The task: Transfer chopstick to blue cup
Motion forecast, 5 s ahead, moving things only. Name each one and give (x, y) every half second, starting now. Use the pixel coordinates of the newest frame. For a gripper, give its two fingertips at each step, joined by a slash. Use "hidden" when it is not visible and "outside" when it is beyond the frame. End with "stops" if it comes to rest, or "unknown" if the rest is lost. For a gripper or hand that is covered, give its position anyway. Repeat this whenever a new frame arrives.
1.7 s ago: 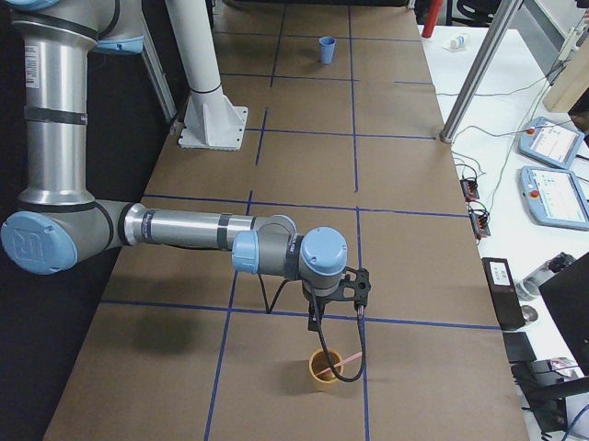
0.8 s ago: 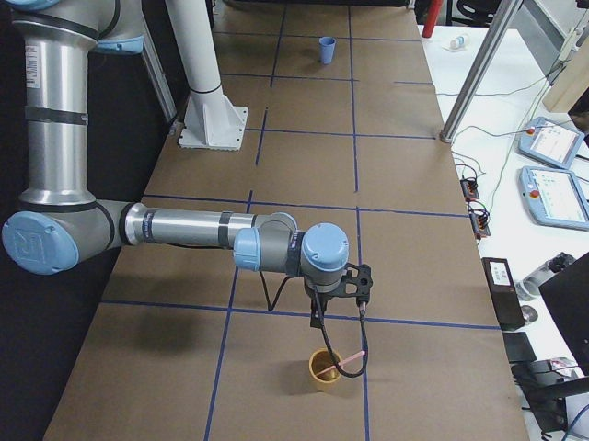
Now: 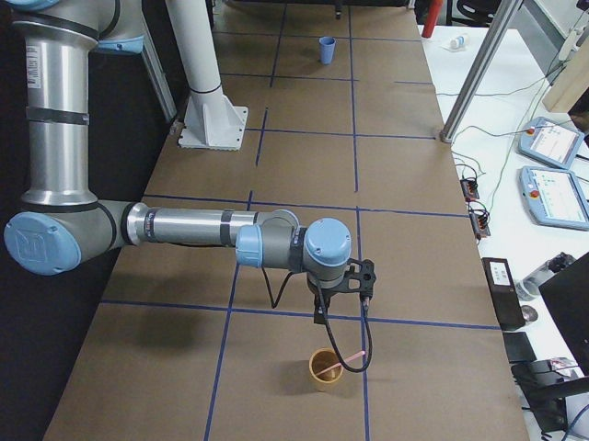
blue cup: (327, 50) (327, 50) (327, 50) (332, 50) (340, 53) (332, 75) (325, 92) (318, 108) (313, 119) stops
robot's left gripper: (338, 18)/(337, 25) (331, 34)/(330, 41) (329, 39)/(328, 45) (328, 44)/(328, 45) (339, 46)/(339, 47) (323, 81)/(323, 82) (314, 105)/(314, 105) (313, 110)/(313, 110) (314, 108)/(314, 113) (327, 85)/(329, 93) (349, 46)/(352, 50)
robot's right gripper: (325, 281)/(321, 315) (326, 280)/(323, 314) (326, 279)/(323, 313) (331, 275)/(329, 308) (330, 275)/(327, 308) (331, 272)/(328, 306) (332, 272)/(329, 306) (332, 272)/(329, 306) (332, 272)/(329, 306) (328, 276)/(325, 310) (327, 295)/(325, 331)

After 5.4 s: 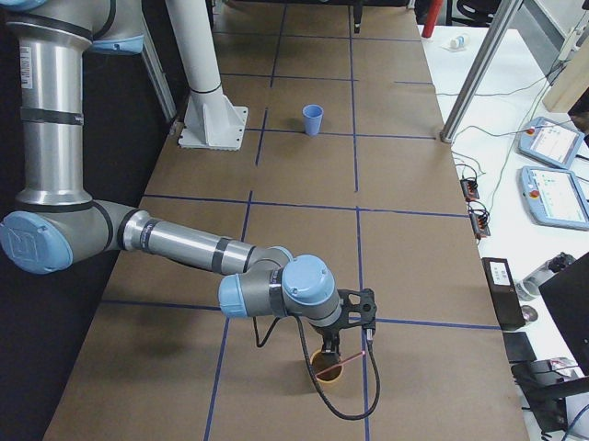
pink chopstick: (340, 364) (340, 364) (340, 364) (340, 364) (339, 357) (338, 341) (337, 325) (338, 285) (345, 199) (351, 113) (347, 90)
robot's left gripper: (357, 27)/(356, 33) (357, 10)/(351, 20) (355, 7)/(350, 17) (355, 7)/(349, 16) (354, 7)/(349, 16) (354, 7)/(348, 16) (354, 7)/(348, 17) (351, 7)/(345, 17) (344, 9)/(338, 18) stops
robot's right gripper: (339, 318)/(339, 356) (347, 332)/(346, 371) (352, 346)/(349, 384) (352, 343)/(350, 378) (365, 350)/(365, 356) (365, 345)/(365, 349) (349, 328)/(349, 332) (397, 230)/(398, 234) (400, 139)/(400, 141) (378, 85)/(378, 87) (363, 65)/(364, 67)

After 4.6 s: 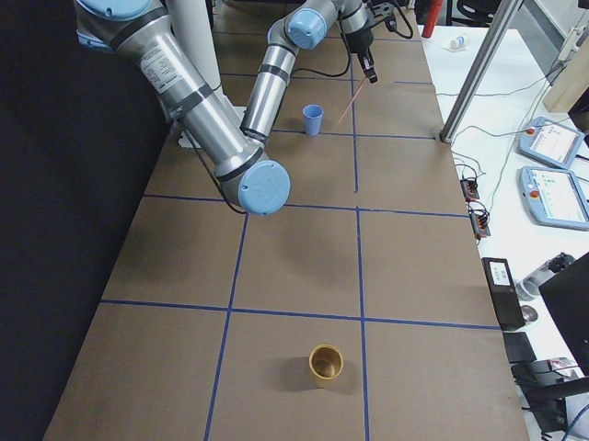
pink chopstick: (352, 100) (346, 88) (338, 81) (329, 86) (319, 90) (317, 94) (320, 98) (324, 101) hidden (325, 102) (325, 102)
robot's left gripper: (342, 7)/(337, 17) (342, 7)/(336, 17) (339, 7)/(334, 17) (339, 7)/(334, 17) (339, 7)/(334, 16) (339, 7)/(334, 16) (339, 7)/(334, 16) (336, 2)/(333, 10) outside/(329, 5) stops
robot's right gripper: (375, 81)/(375, 83) (361, 64)/(362, 65) (351, 61)/(352, 62) (339, 66)/(339, 67) (328, 77)/(328, 78) (326, 75)/(328, 81) (326, 69)/(330, 81) (341, 85)/(344, 101) (361, 139)/(367, 161) (349, 224)/(353, 253) (333, 275)/(332, 308)

